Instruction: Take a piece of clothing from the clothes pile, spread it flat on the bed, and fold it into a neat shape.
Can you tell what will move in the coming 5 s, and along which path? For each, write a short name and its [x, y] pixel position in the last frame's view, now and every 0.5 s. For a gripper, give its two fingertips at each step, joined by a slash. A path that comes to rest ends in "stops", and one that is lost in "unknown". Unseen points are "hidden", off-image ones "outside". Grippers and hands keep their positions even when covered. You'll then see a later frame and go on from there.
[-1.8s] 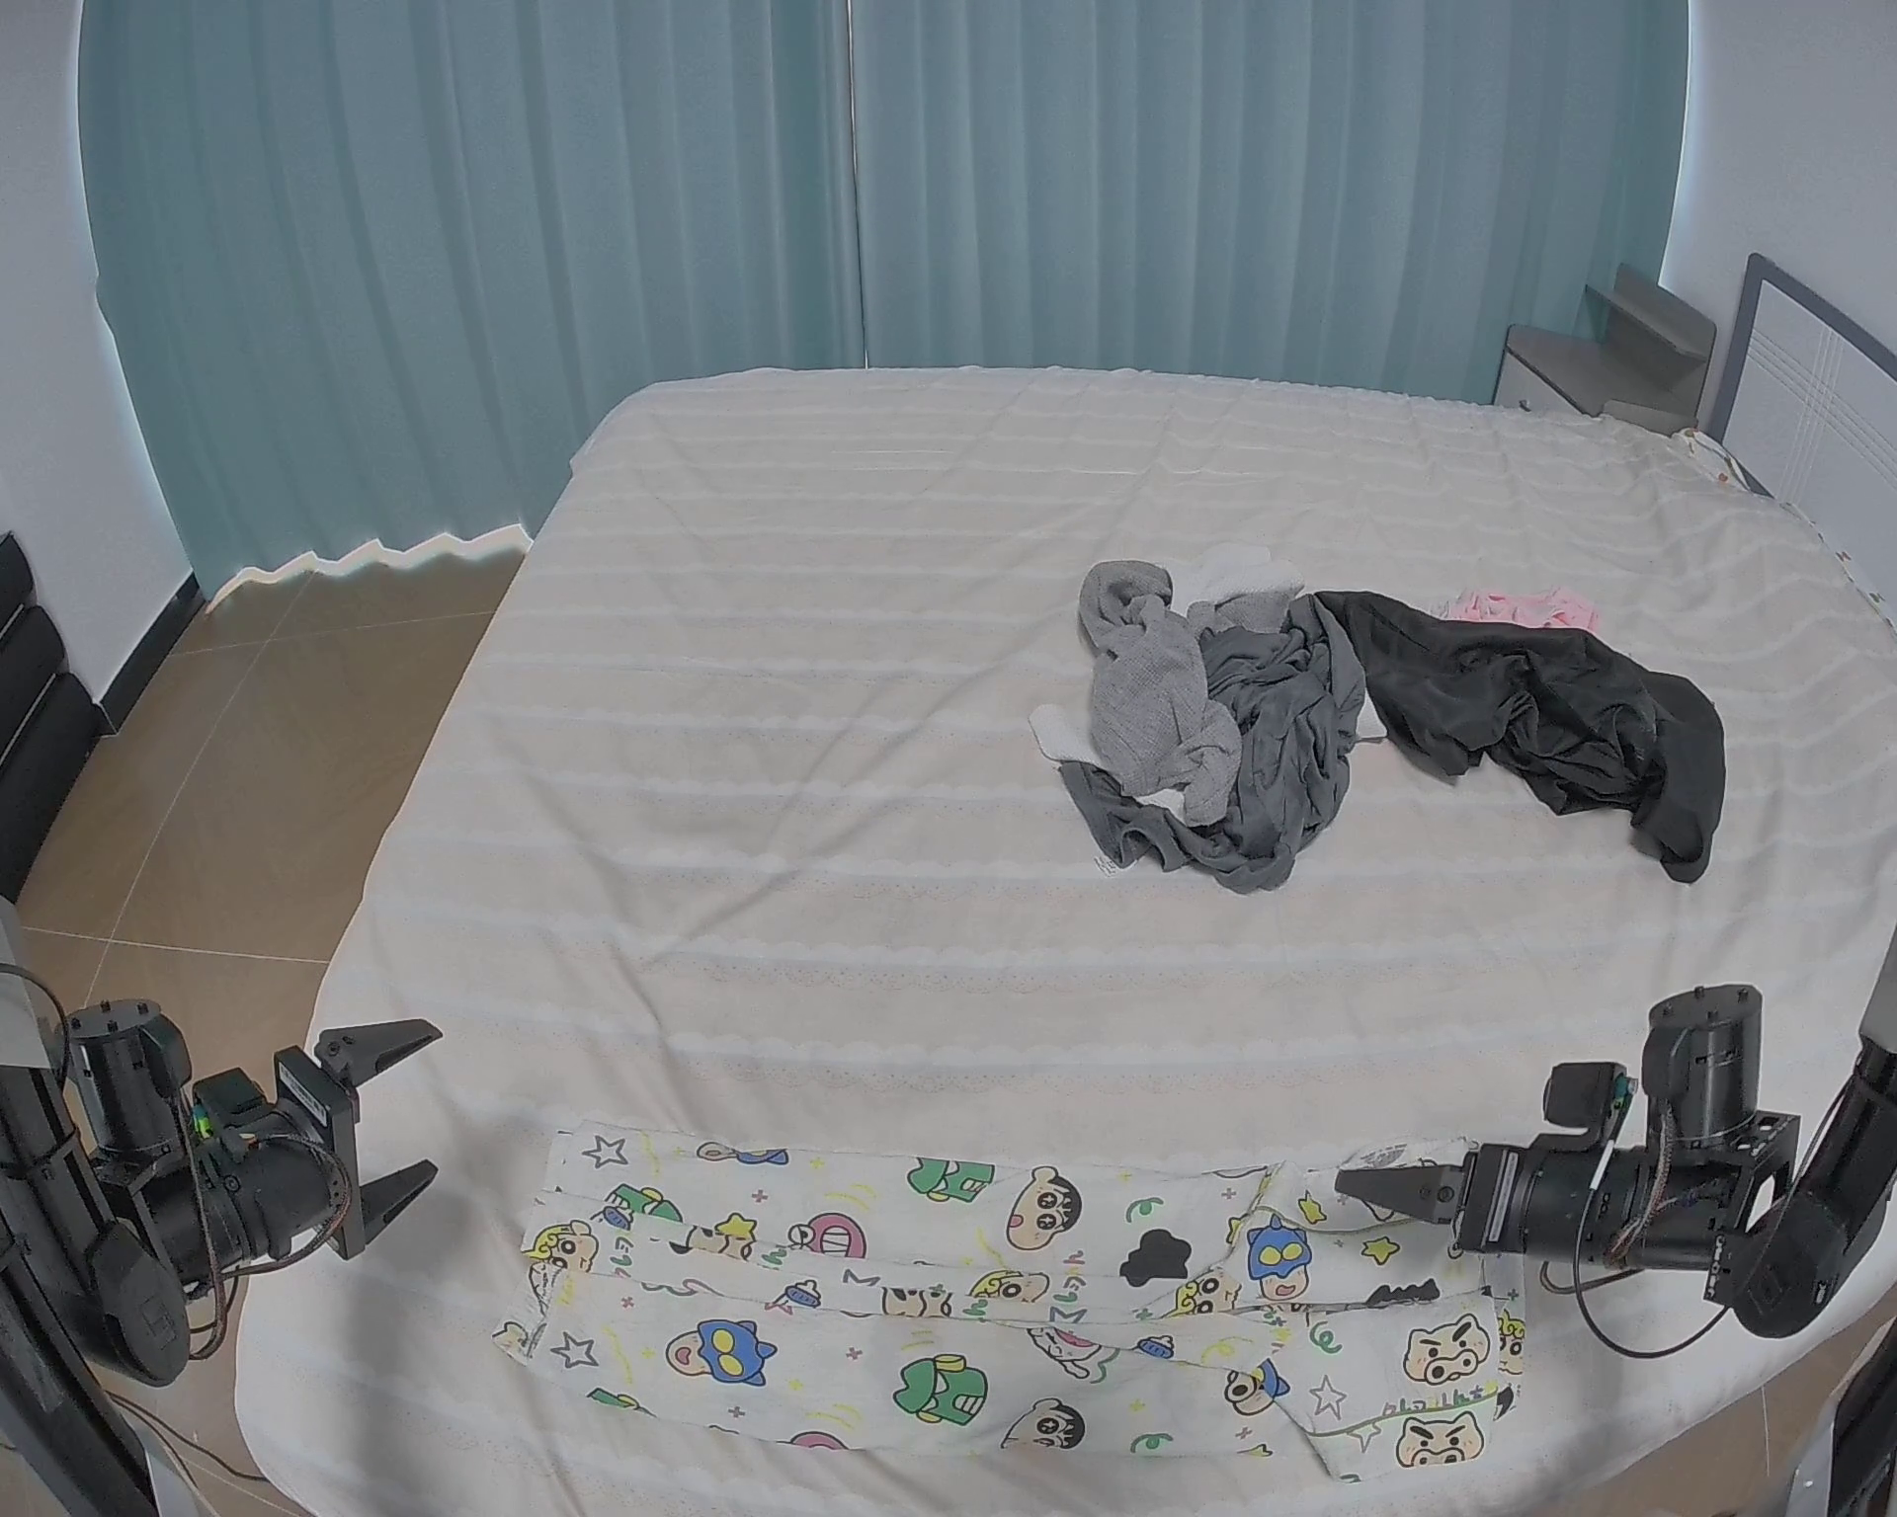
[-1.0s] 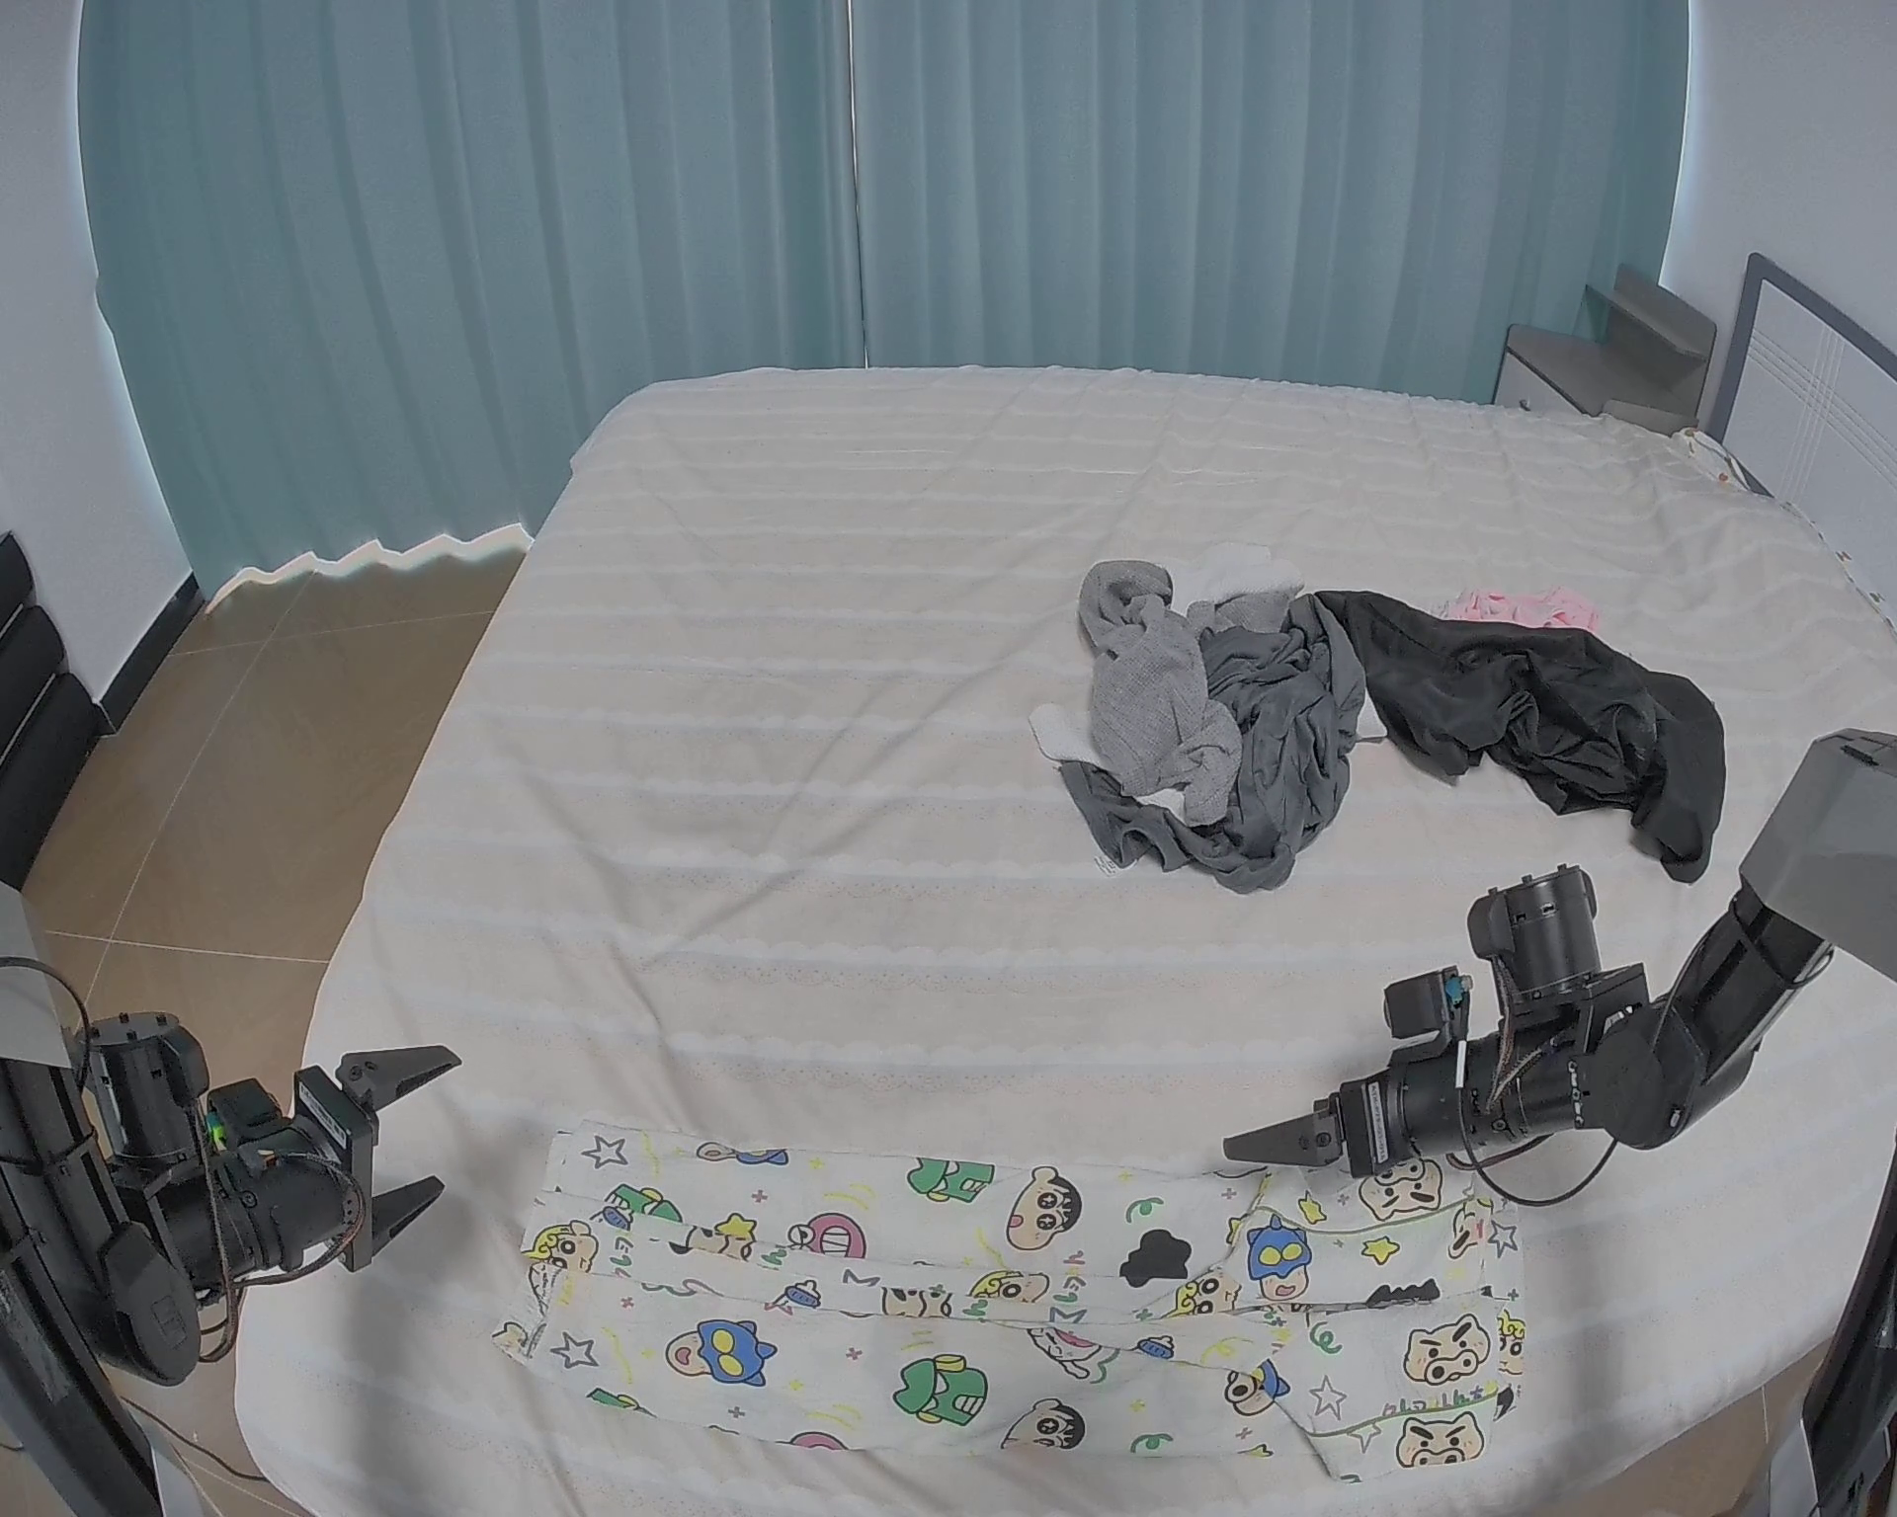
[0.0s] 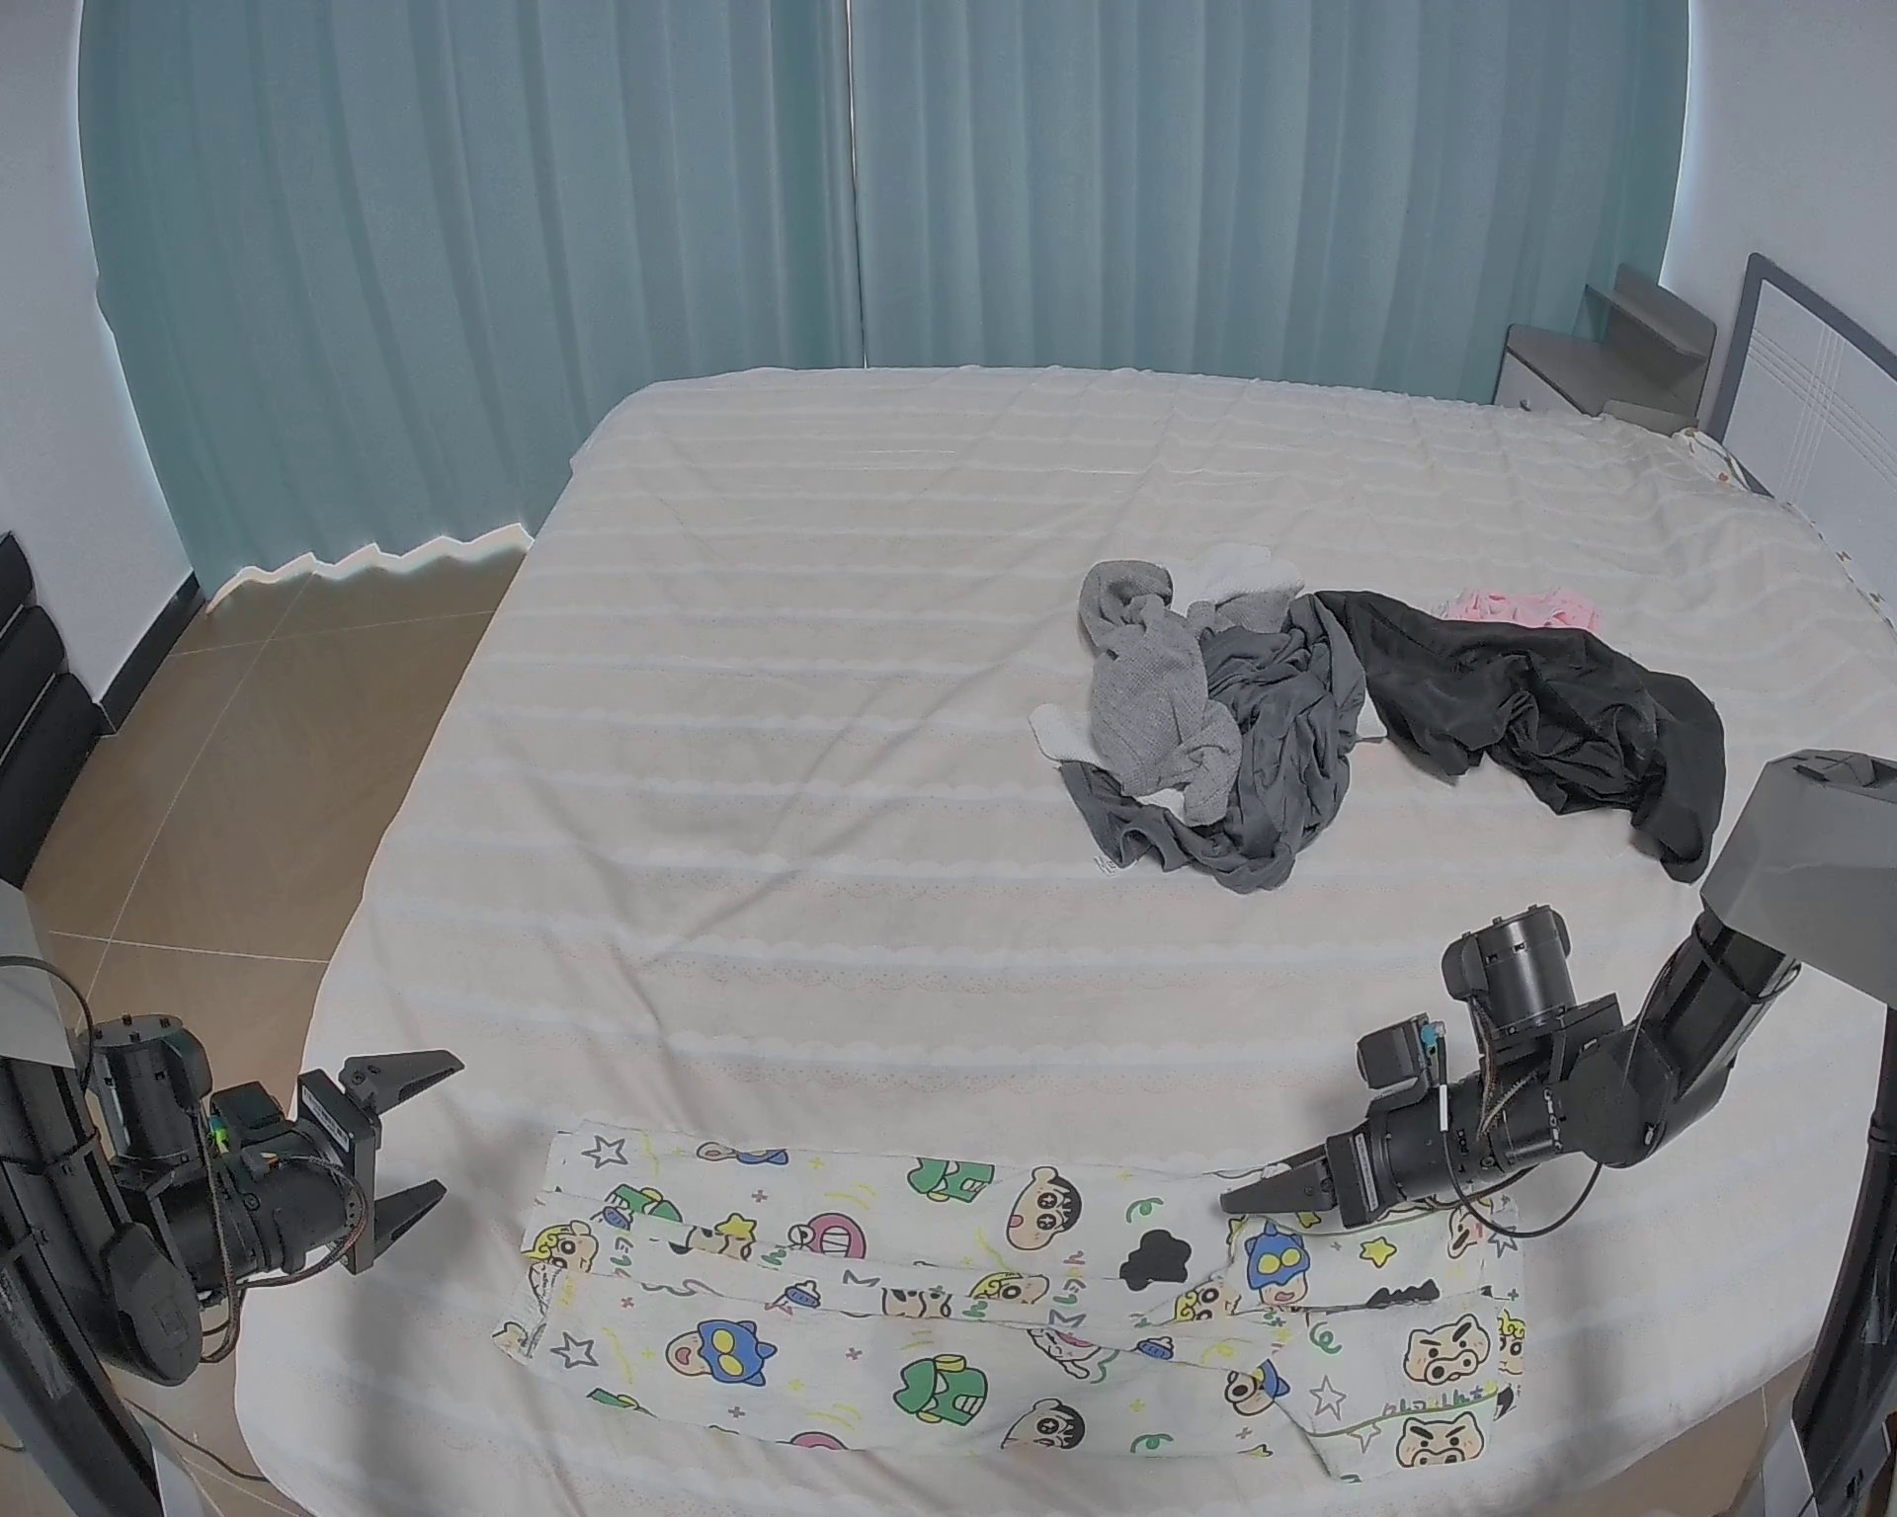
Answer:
robot's left gripper: [438, 1184]/[452, 1063] [438, 1183]/[452, 1063] [438, 1184]/[452, 1063] [437, 1183]/[451, 1063] [426, 1170]/[459, 1065] [515, 1232]/[621, 1204] [527, 1323]/[655, 1338] [508, 1352]/[635, 1367] [461, 1302]/[583, 1305] [461, 1195]/[581, 1194] [525, 1192]/[639, 1218]
robot's right gripper: [1224, 1201]/[1272, 1174] [1251, 1180]/[1255, 1178] [1228, 1154]/[1237, 1149] [1228, 1179]/[1314, 1149] [1315, 1267]/[1397, 1249] [1428, 1250]/[1485, 1236] [1467, 1277]/[1511, 1243] [1448, 1323]/[1492, 1277] [1447, 1325]/[1492, 1279] [1457, 1321]/[1504, 1268] [1466, 1321]/[1512, 1259]

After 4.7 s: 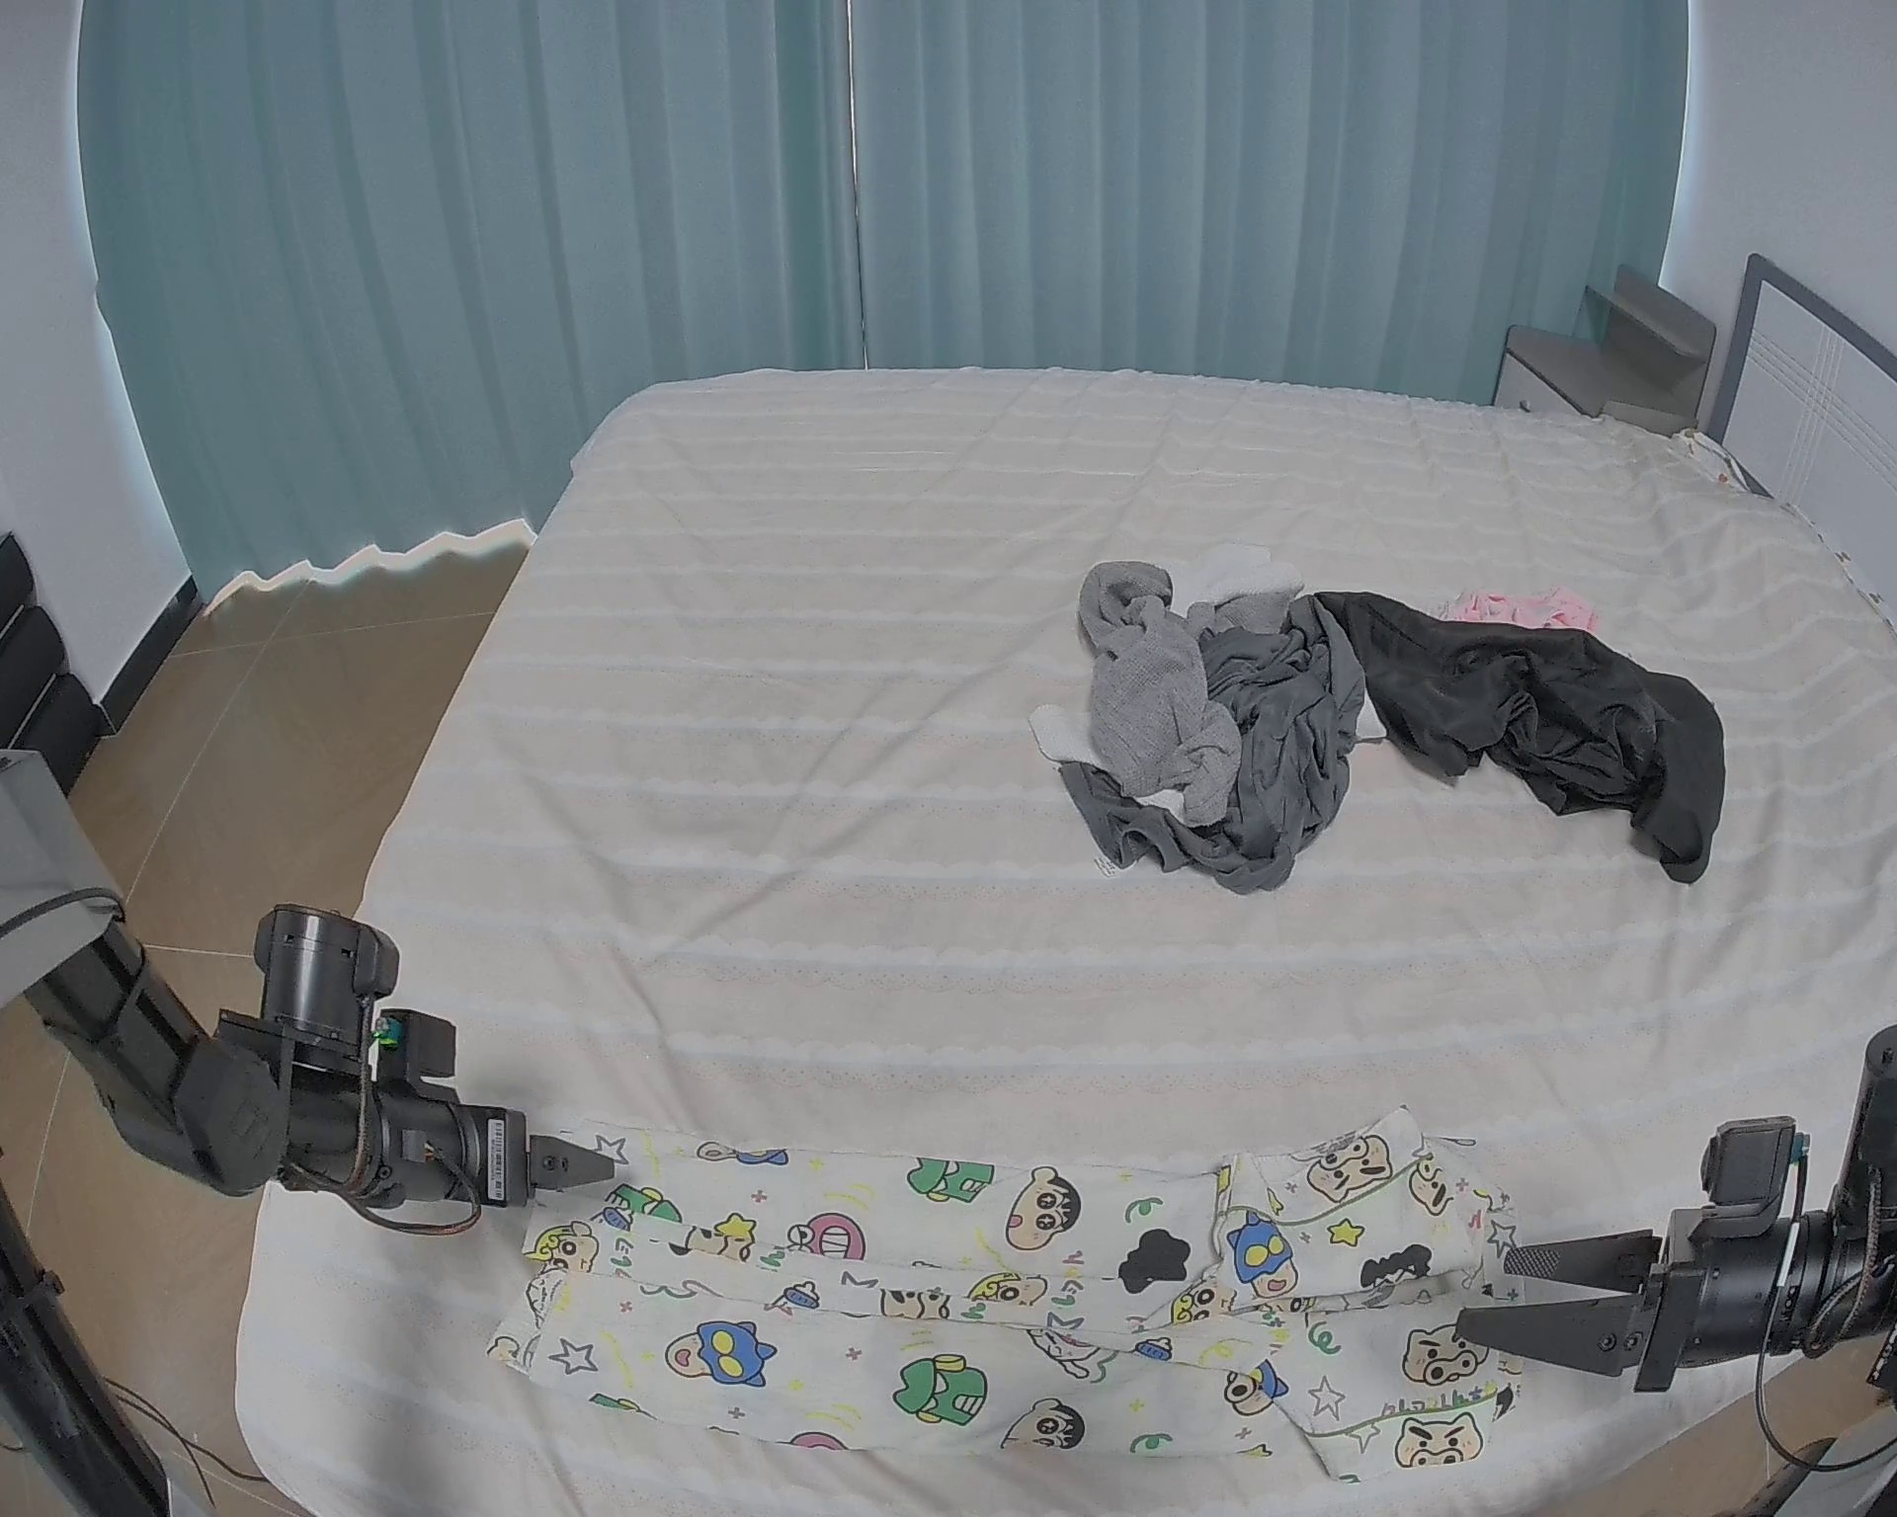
white cartoon-print garment: [1026, 1292] [1026, 1292] [1026, 1292] [1005, 1294] [948, 1290] [799, 1259] [673, 1224] [676, 1224] [754, 1230] [810, 1243] [816, 1253]
robot's left gripper: [488, 1156]/[607, 1167] [542, 1211]/[655, 1238] [598, 1242]/[651, 1255] [594, 1253]/[601, 1254] [485, 1189]/[491, 1190] [336, 1129]/[342, 1127] [201, 1060]/[205, 1057] [344, 1041]/[350, 1038] [631, 1046]/[641, 1045] [872, 1166]/[883, 1164] [836, 1186]/[1001, 1158]

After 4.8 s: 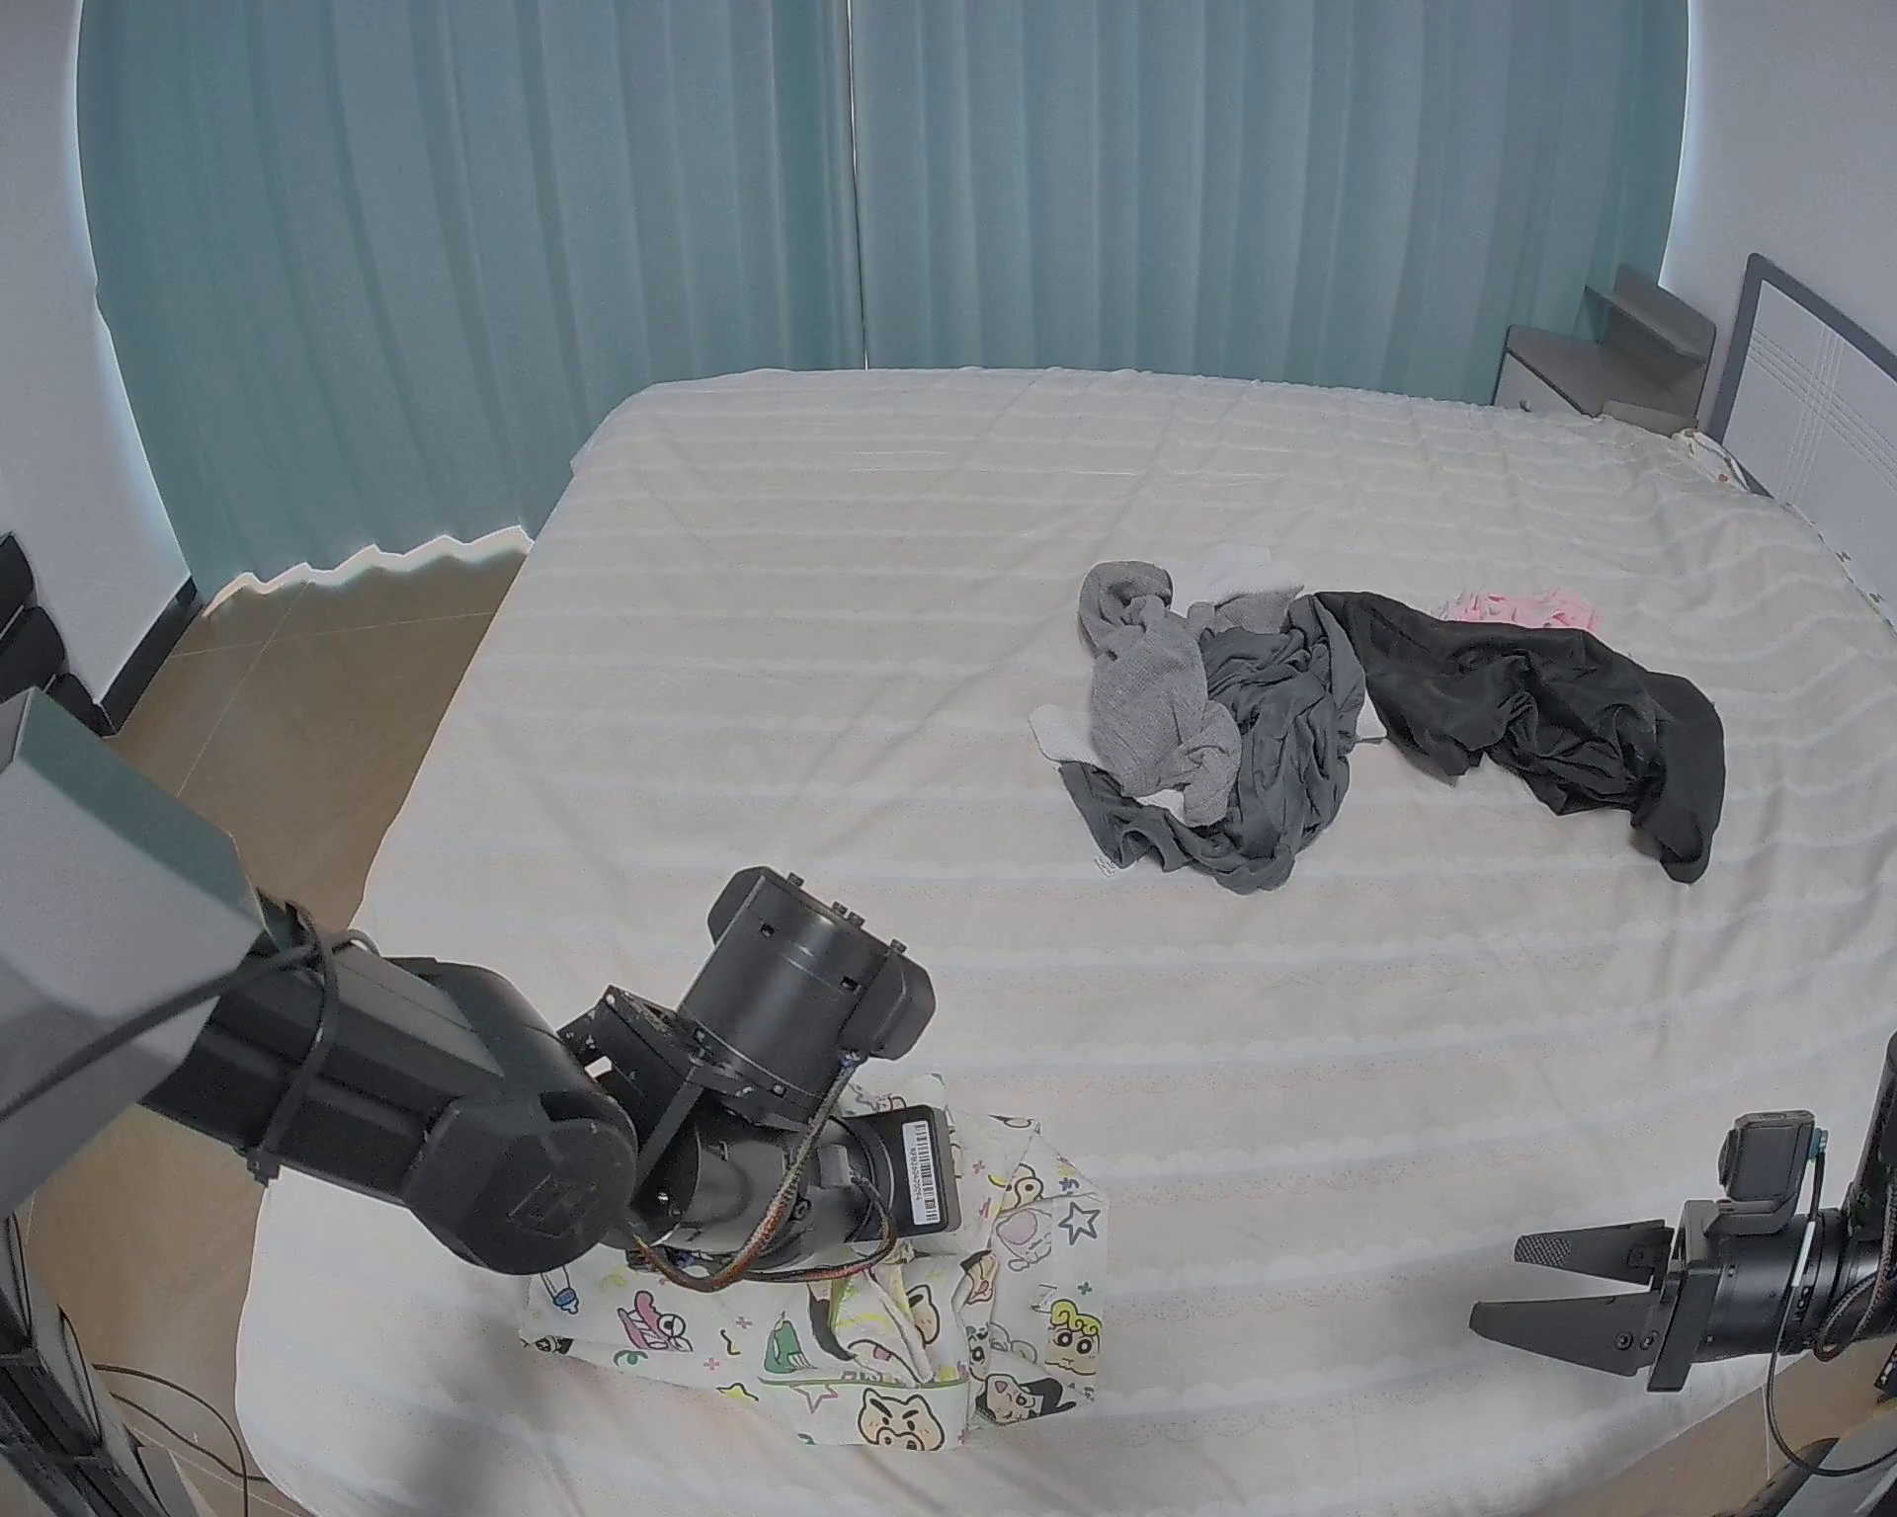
white cartoon-print garment: [815, 1253] [818, 1253] [827, 1215] [833, 1155] [821, 1141] [863, 1159] stops
robot's left gripper: [882, 1194]/[929, 1188] [806, 1172]/[986, 1134] [644, 1242]/[808, 1199] [558, 1247]/[695, 1196] [540, 1258]/[660, 1202] [534, 1267]/[654, 1211] [539, 1269]/[658, 1213] [545, 1274]/[664, 1220] [546, 1275]/[664, 1220] [547, 1277]/[665, 1222] [540, 1191]/[655, 1129]
robot's right gripper: [1477, 1313]/[1520, 1249] [1475, 1316]/[1519, 1252] [1444, 1344]/[1489, 1278] [1108, 1208]/[1210, 1169] [868, 1197]/[999, 1177] [866, 1198]/[1000, 1180] [864, 1192]/[984, 1175] [968, 1244]/[973, 1243] [1042, 1279]/[1047, 1277] [1035, 1318]/[1049, 1314] [1017, 1321]/[1143, 1285]

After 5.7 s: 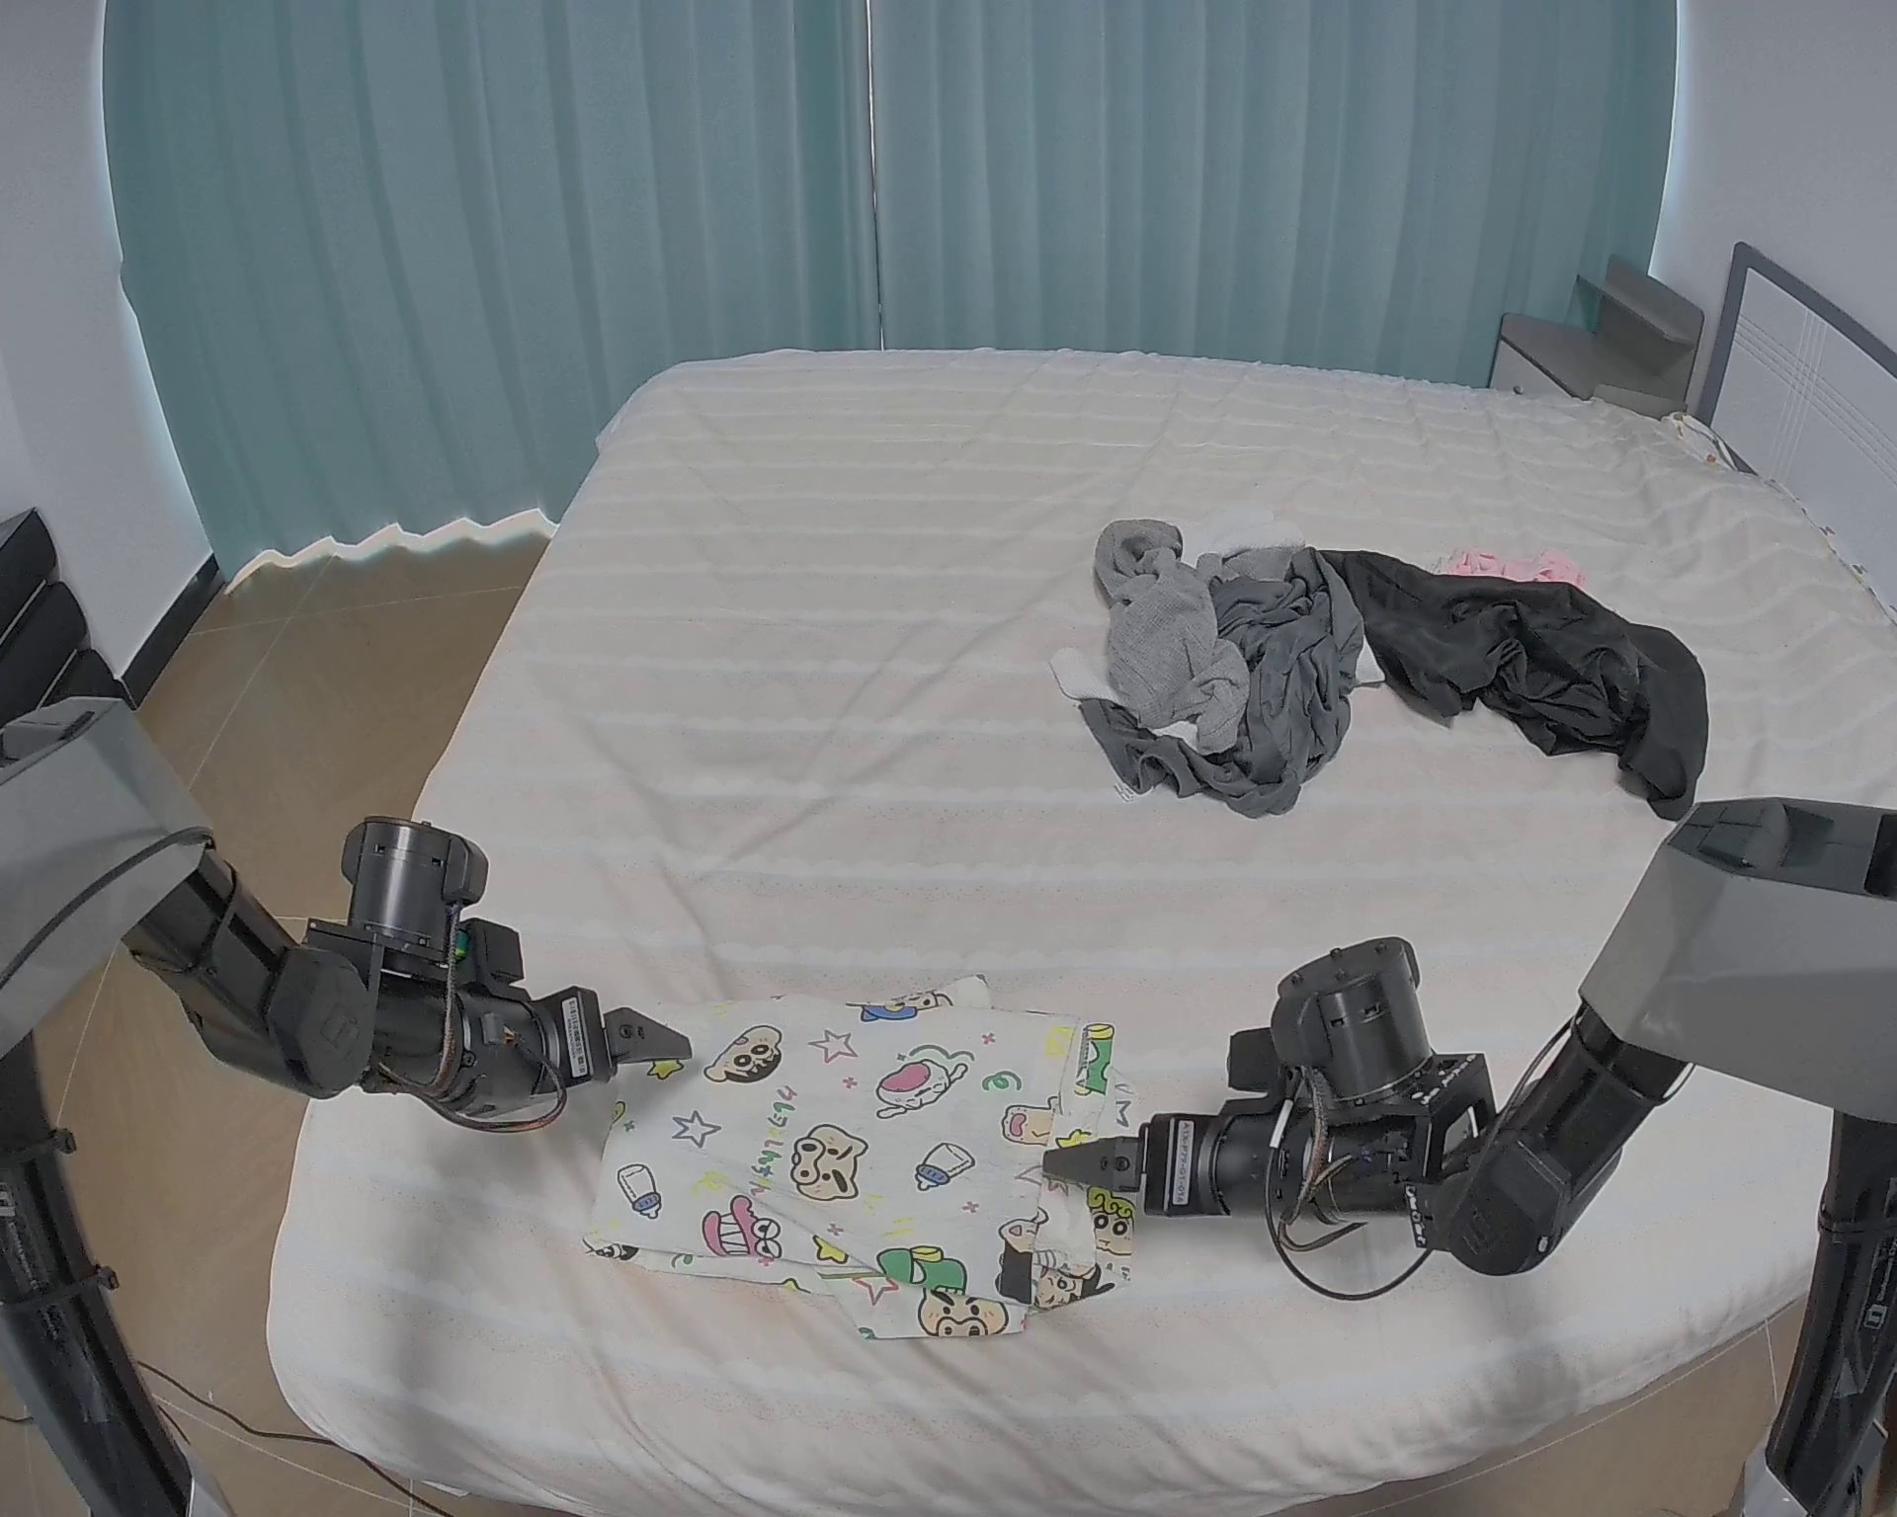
white cartoon-print garment: [871, 1155] [871, 1155] [868, 1155] [861, 1151] [856, 1138] [866, 1126] [883, 1120] [940, 1135] [957, 1147] [965, 1212] [968, 1247]
robot's left gripper: [570, 1085]/[682, 1051] [608, 1101]/[704, 1064] [643, 1130]/[737, 1090] [706, 1114]/[720, 1108] [721, 1094]/[728, 1090] [734, 1050]/[742, 1045] [763, 1048]/[770, 1043] [825, 1092]/[834, 1088] [832, 1114]/[842, 1110] [814, 1178]/[824, 1175] [738, 1260]/[865, 1222]
robot's right gripper: [1053, 1160]/[1172, 1164] [1034, 1158]/[1151, 1173] [950, 1161]/[1071, 1184] [973, 1177]/[983, 1180] [977, 1132]/[987, 1136] [1000, 1106]/[1010, 1111] [1019, 1093]/[1029, 1097] [1070, 1093]/[1080, 1096] [1088, 1103]/[1098, 1106] [1105, 1193]/[1116, 1194] [1064, 1263]/[1188, 1270]

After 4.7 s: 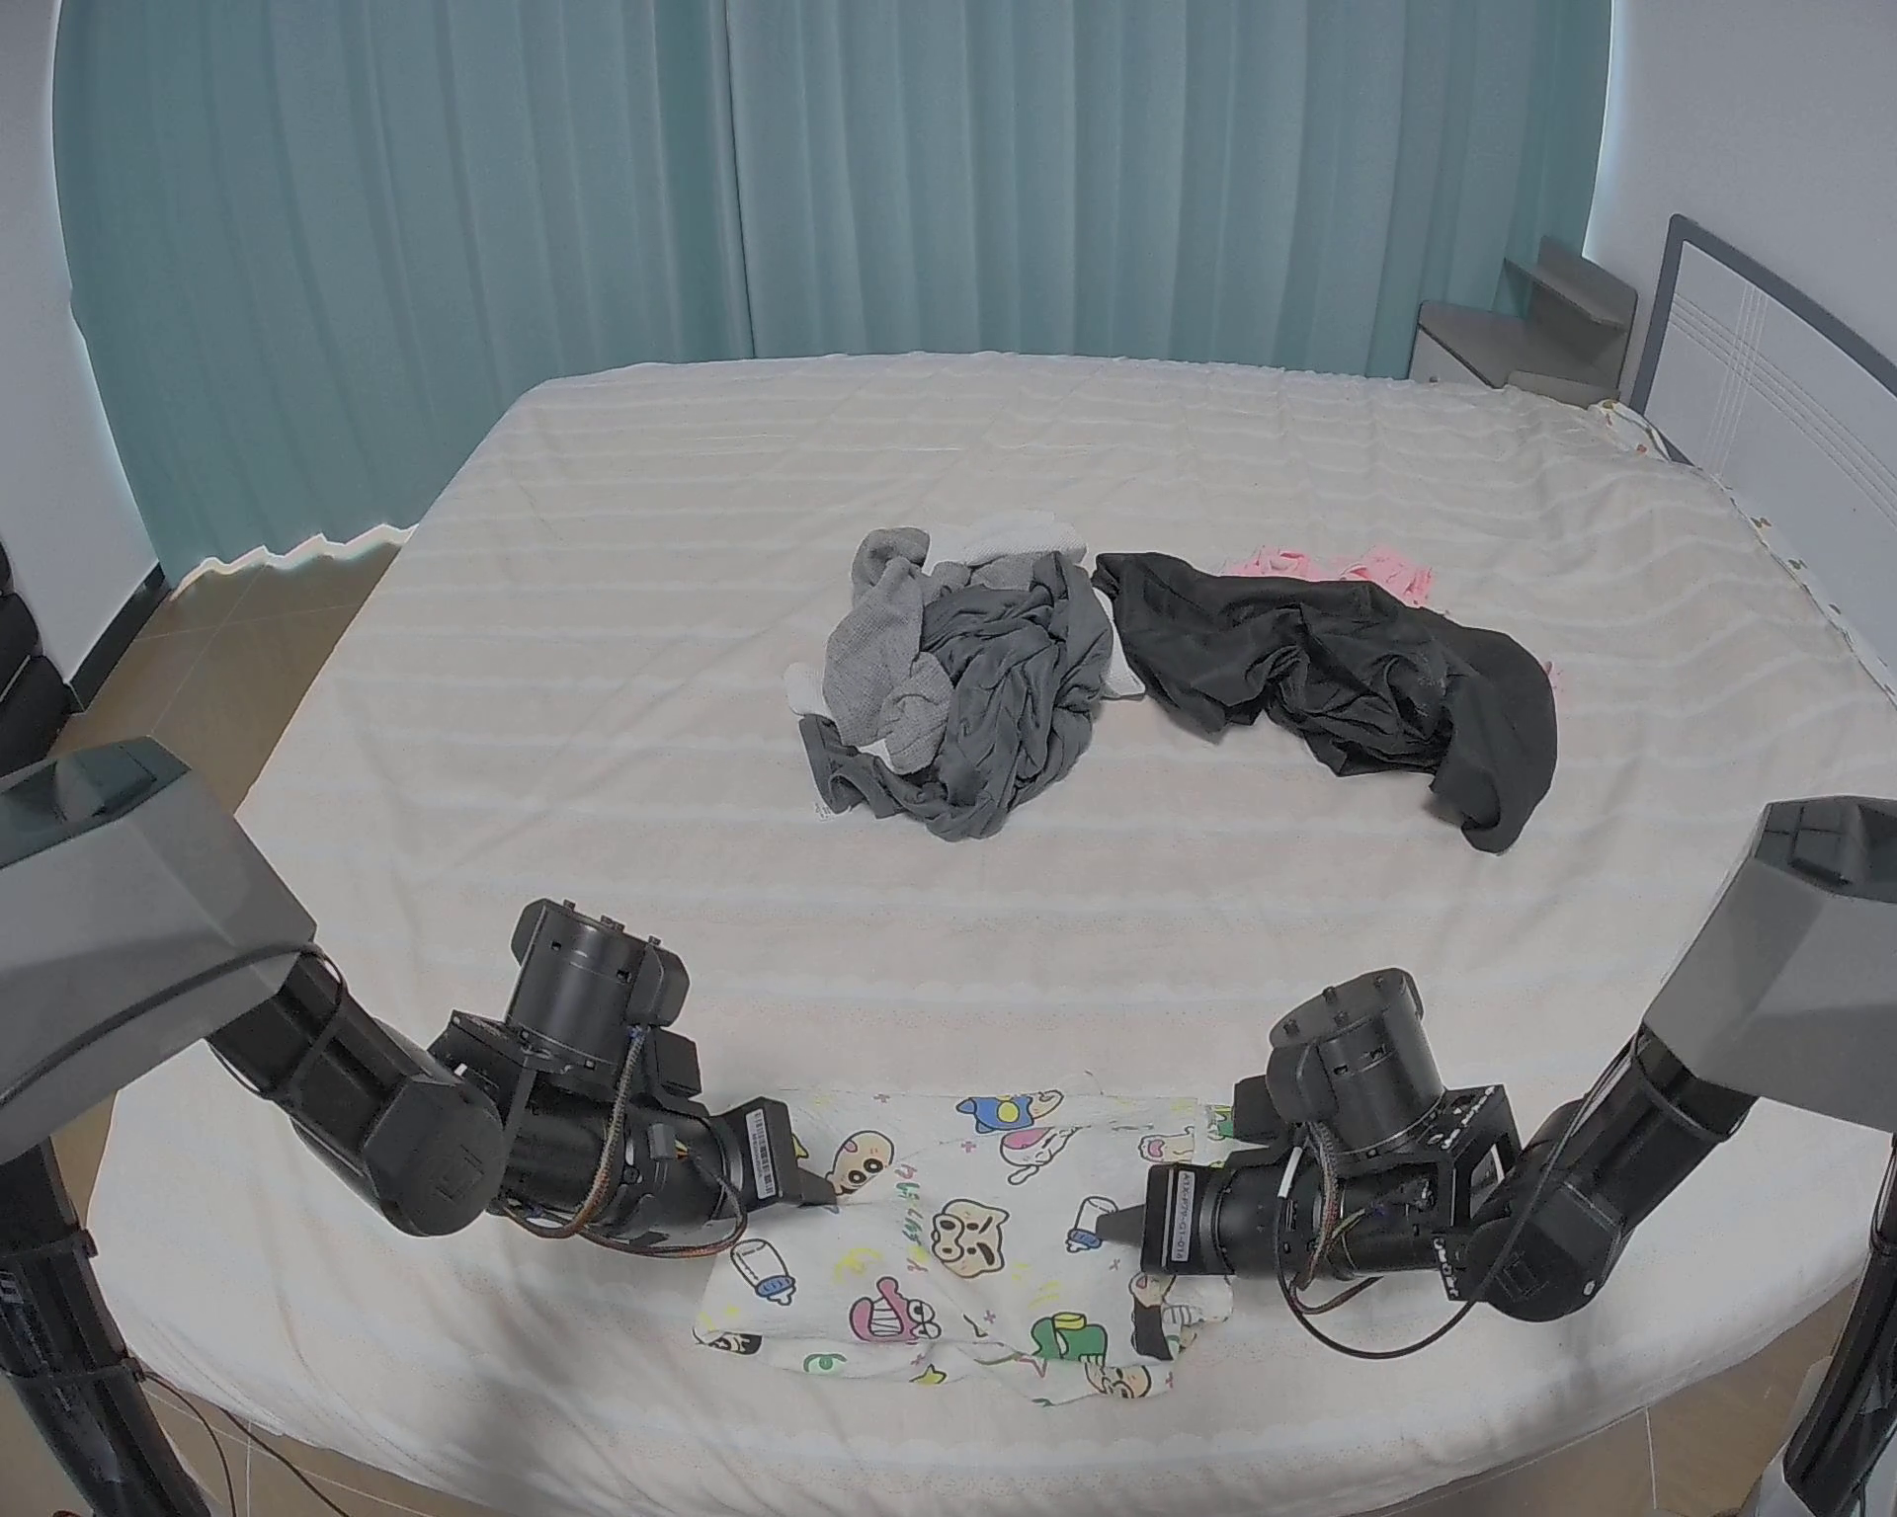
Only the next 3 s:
robot's left gripper: [814, 1199]/[828, 1193] [705, 1288]/[839, 1255] [658, 1315]/[800, 1302] [547, 1182]/[690, 1146] [209, 1086]/[321, 1030] outside/[70, 1178] [93, 1268]/[226, 1339]
robot's right gripper: [1103, 1223]/[1119, 1224] [1086, 1282]/[1216, 1287] [1134, 1340]/[1269, 1335] [1245, 1216]/[1383, 1212] [1620, 1095]/[1725, 1090] [1818, 1182]/outside [1801, 1242]/[1895, 1197]

